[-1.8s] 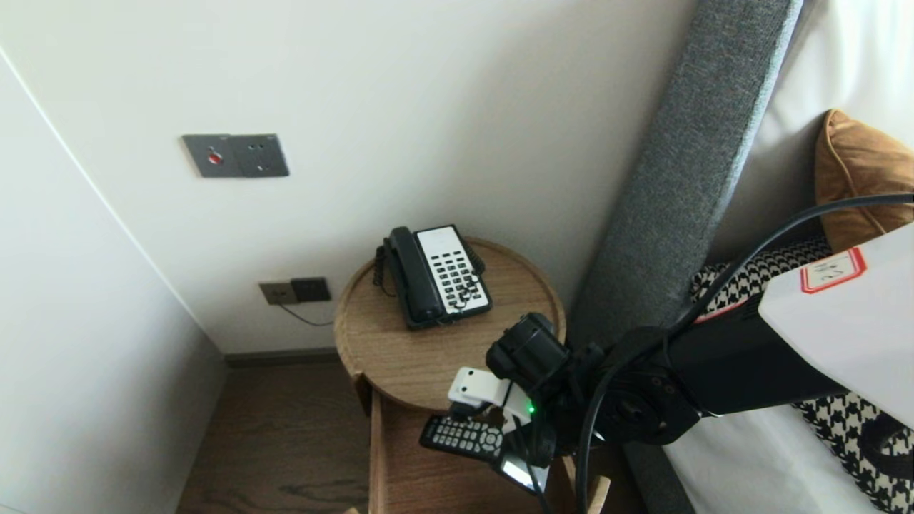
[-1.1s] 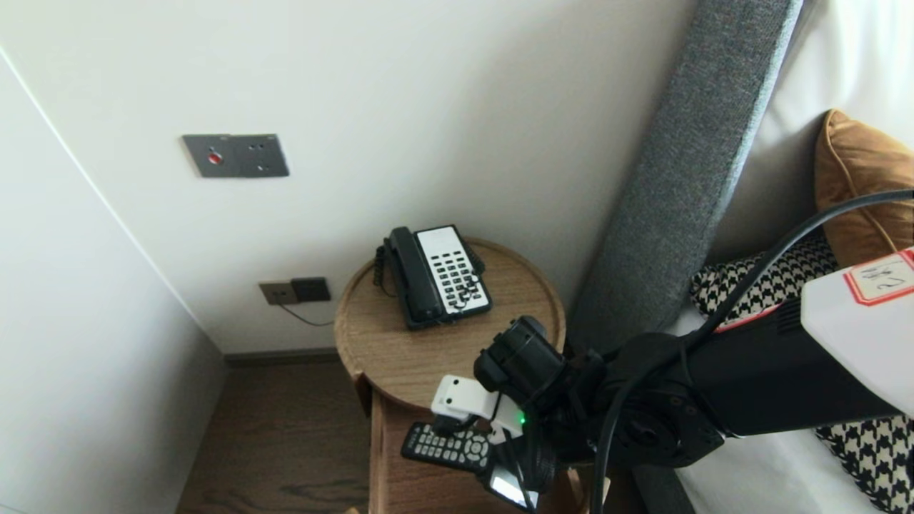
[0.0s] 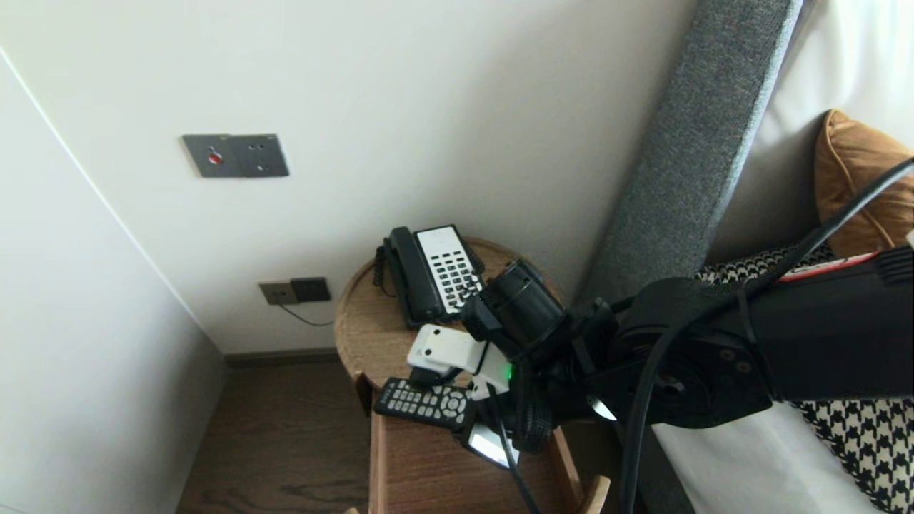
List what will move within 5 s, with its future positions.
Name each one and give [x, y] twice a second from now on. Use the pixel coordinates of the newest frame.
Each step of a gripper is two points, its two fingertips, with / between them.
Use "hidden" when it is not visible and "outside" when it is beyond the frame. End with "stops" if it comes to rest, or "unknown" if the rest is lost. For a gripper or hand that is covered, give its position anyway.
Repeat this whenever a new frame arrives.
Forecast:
black remote control: [446, 410] [448, 384] [451, 358] [452, 354] [448, 349] [440, 348] [431, 350] stops
robot's right gripper: [460, 425]/[474, 384] [460, 376]/[476, 344] [463, 373]/[478, 344] [466, 373]/[481, 345] [460, 365]/[475, 339] [452, 367]/[467, 340] [444, 369]/[460, 342] [441, 370]/[456, 343] [441, 372]/[456, 345] [435, 378]/[460, 335] [440, 373]/[470, 320]

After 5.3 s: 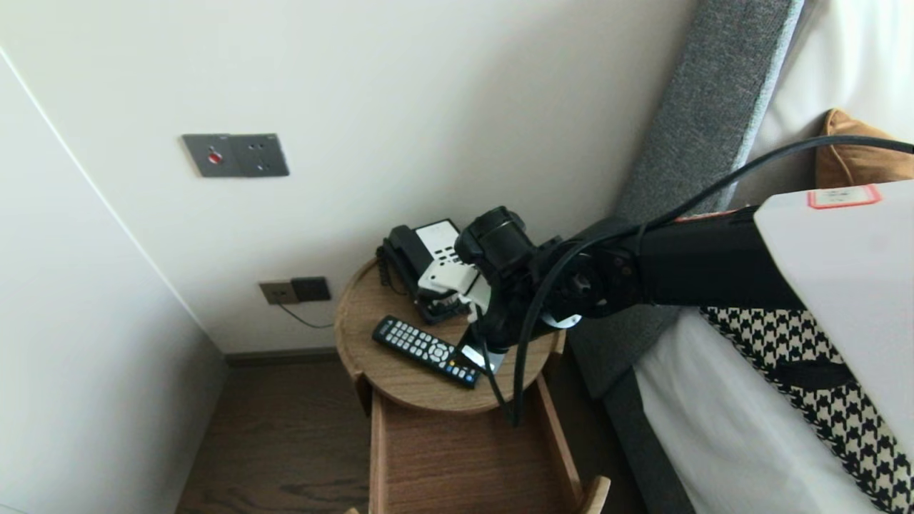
wooden nightstand drawer: [470, 478] [470, 478] [470, 478] [470, 478] [470, 478] [469, 477] [467, 475] [463, 455] [459, 436] [455, 416] [454, 403]
robot's right gripper: [459, 358]/[484, 315] [502, 343]/[503, 341] [558, 442]/[559, 439] outside outside outside outside [550, 503]/[551, 501] [535, 470]/[536, 468] [528, 448]/[529, 446] [523, 430]/[524, 428]

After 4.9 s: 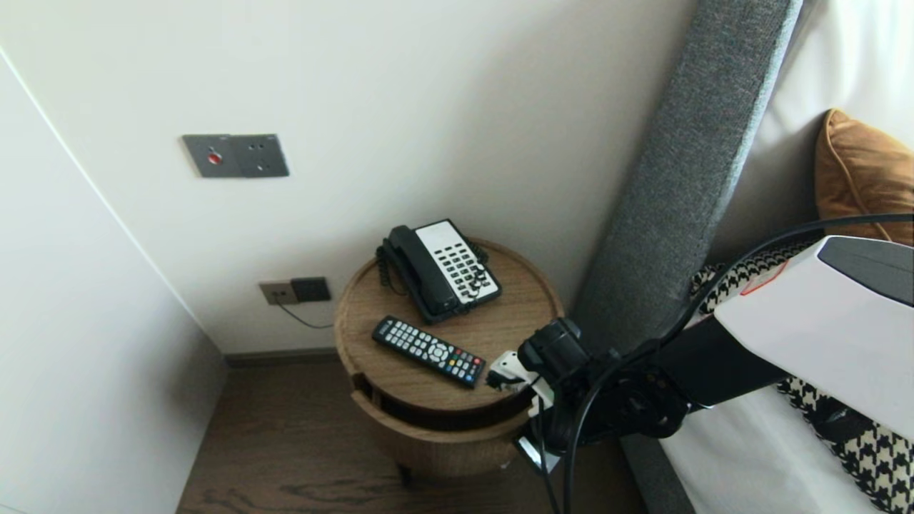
robot's right gripper: [524, 433]/[525, 431] [521, 418]/[523, 417] [518, 410]/[519, 409] [522, 412]/[524, 411] [548, 416]/[549, 414] [604, 388]/[605, 387] [746, 383]/[749, 382] outside outside outside outside

